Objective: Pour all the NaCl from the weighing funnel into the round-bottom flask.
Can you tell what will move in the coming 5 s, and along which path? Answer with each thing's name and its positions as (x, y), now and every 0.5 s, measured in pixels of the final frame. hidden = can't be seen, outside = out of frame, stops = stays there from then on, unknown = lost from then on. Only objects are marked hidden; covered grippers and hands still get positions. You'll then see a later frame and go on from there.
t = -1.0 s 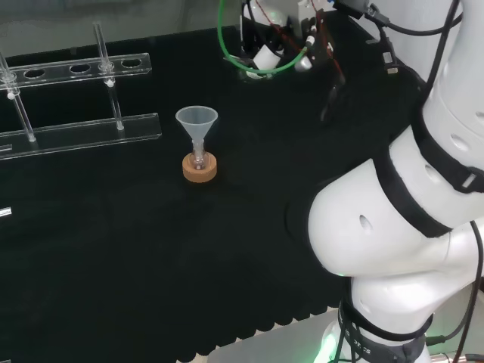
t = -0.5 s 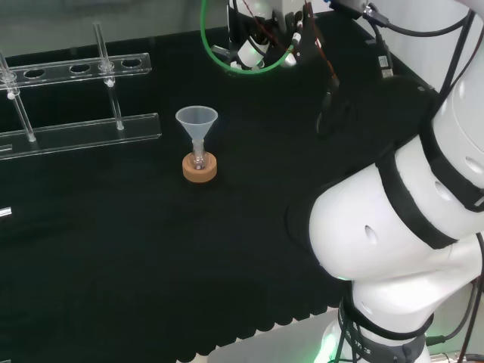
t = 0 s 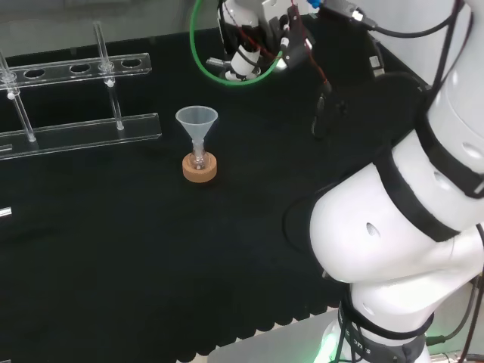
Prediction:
clear glass weighing funnel: (233, 67) (231, 88) (233, 101) (236, 102) (230, 103) (230, 101) (227, 99) (224, 98) (222, 101) (219, 102) (211, 107)
robot's hand: (223, 77) (207, 98) (228, 108) (226, 114) (219, 114) (221, 114) (220, 106) (215, 108) (214, 110) stops

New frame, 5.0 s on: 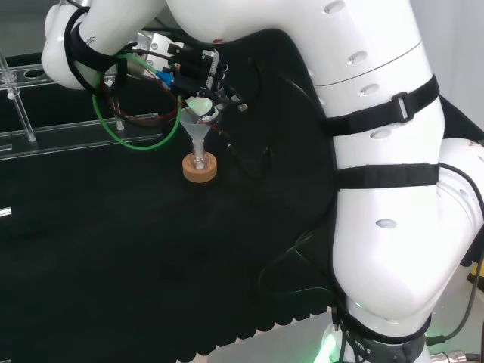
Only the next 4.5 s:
clear glass weighing funnel: (211, 107) (209, 107) (211, 108) (213, 109) (208, 105) (209, 99) (203, 103) (215, 95) (238, 71) (259, 51)
robot's hand: (212, 112) (209, 111) (213, 112) (213, 116) (206, 110) (209, 104) (201, 108) (211, 103) (226, 79) (252, 61)

